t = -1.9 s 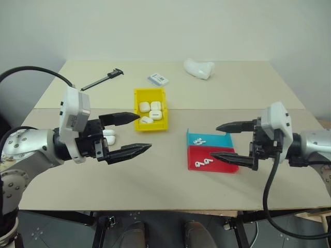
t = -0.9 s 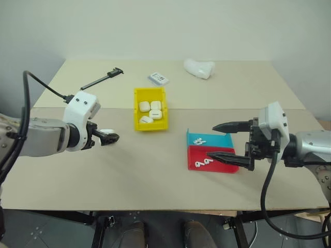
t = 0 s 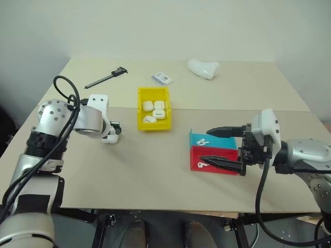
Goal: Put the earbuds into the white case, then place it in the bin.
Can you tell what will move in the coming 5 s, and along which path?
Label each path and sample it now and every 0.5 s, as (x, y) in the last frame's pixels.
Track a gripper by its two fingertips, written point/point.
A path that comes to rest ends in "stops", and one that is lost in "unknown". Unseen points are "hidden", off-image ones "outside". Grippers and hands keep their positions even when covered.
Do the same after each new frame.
white earbud charging case: (108, 137) (108, 137) (108, 137) (108, 137) (118, 142) (137, 145) (140, 155) (139, 165) stops
left gripper: (100, 131)/(119, 130) (100, 133)/(121, 133) (99, 135)/(123, 135) (101, 137)/(118, 137) (114, 138)/(126, 150) (138, 137)/(140, 155) (140, 146)/(137, 165) (135, 154)/(130, 175) (140, 146)/(133, 167) (143, 148)/(139, 162) (141, 153)/(139, 157)
right gripper: (206, 132)/(199, 157) (207, 131)/(200, 156) (209, 130)/(201, 155) (209, 130)/(202, 155) (209, 129)/(202, 154) (207, 135)/(198, 161) (207, 138)/(196, 163) (207, 138)/(196, 164) (206, 139)/(196, 165) stops

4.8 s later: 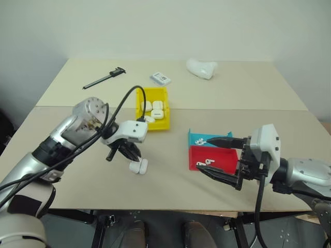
white earbud charging case: (139, 165) (137, 165) (136, 164) (135, 164) (135, 164) (135, 164) (135, 164) (135, 163) (138, 155) (157, 127) (177, 125)
left gripper: (141, 158)/(139, 162) (140, 147)/(139, 150) (138, 137)/(138, 139) (135, 136)/(134, 146) (132, 147)/(128, 170) (134, 154)/(129, 174) (136, 156)/(133, 173) (135, 156)/(132, 173) (138, 149)/(136, 165) (158, 122)/(162, 140) (177, 119)/(185, 142)
right gripper: (206, 141)/(196, 166) (206, 142)/(196, 168) (205, 143)/(196, 169) (204, 143)/(195, 169) (202, 141)/(193, 168) (201, 147)/(193, 176) (201, 153)/(195, 185) (201, 154)/(195, 186) (204, 152)/(198, 183) (217, 145)/(211, 169) (210, 154)/(209, 165)

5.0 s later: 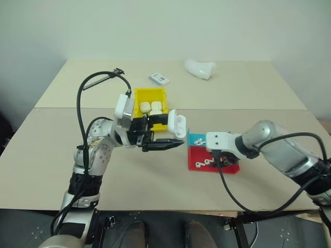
white earbud charging case: (177, 125) (175, 128) (172, 132) (176, 128) (188, 119) (193, 117) (189, 116) (184, 113) (178, 109) (173, 108) (168, 109)
white earbud: (208, 161) (208, 161) (208, 161) (212, 127) (205, 104) (198, 104) (194, 104) (187, 104) (181, 103) (175, 103) (171, 104)
left gripper: (177, 119)/(185, 142) (175, 123)/(183, 146) (173, 126)/(180, 149) (177, 123)/(185, 145) (189, 115)/(197, 138) (193, 113)/(202, 135) (190, 113)/(199, 134) (184, 109)/(193, 130) (178, 106)/(188, 126) (172, 105)/(184, 124) (168, 106)/(180, 125)
right gripper: (210, 154)/(209, 165) (210, 156)/(209, 164) (210, 158)/(209, 163) (212, 125)/(210, 130) (205, 102)/(200, 108) (198, 102)/(192, 108) (198, 103)/(193, 112) (203, 106)/(198, 119) (207, 108)/(202, 127) (203, 118)/(201, 136) (202, 128)/(201, 139)

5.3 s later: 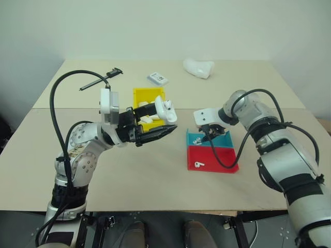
white earbud charging case: (165, 110) (165, 110) (164, 110) (163, 112) (164, 112) (170, 110) (192, 111) (194, 113) (196, 115) (199, 119) (188, 113)
white earbud: (168, 104) (168, 104) (167, 105) (165, 106) (166, 106) (173, 104) (195, 105) (197, 107) (199, 110) (202, 113) hidden
white earbud: (201, 141) (201, 141) (201, 141) (200, 141) (199, 140) (203, 108) (212, 99) (202, 114) (201, 120) (204, 123) (204, 123)
left gripper: (165, 106)/(177, 126) (164, 106)/(177, 126) (163, 107)/(176, 126) (163, 109)/(175, 127) (163, 109)/(175, 128) (170, 107)/(182, 127) (191, 107)/(202, 129) (193, 110)/(203, 131) (195, 111)/(204, 132) (199, 114)/(208, 134) (185, 110)/(196, 125)
right gripper: (201, 134)/(201, 142) (199, 135)/(198, 143) (198, 136)/(197, 143) (198, 137)/(197, 143) (198, 138)/(197, 142) (203, 105)/(201, 110) (214, 93)/(210, 99) (202, 108)/(198, 117) (191, 109)/(188, 118) (180, 105)/(178, 109) (179, 113)/(178, 115)

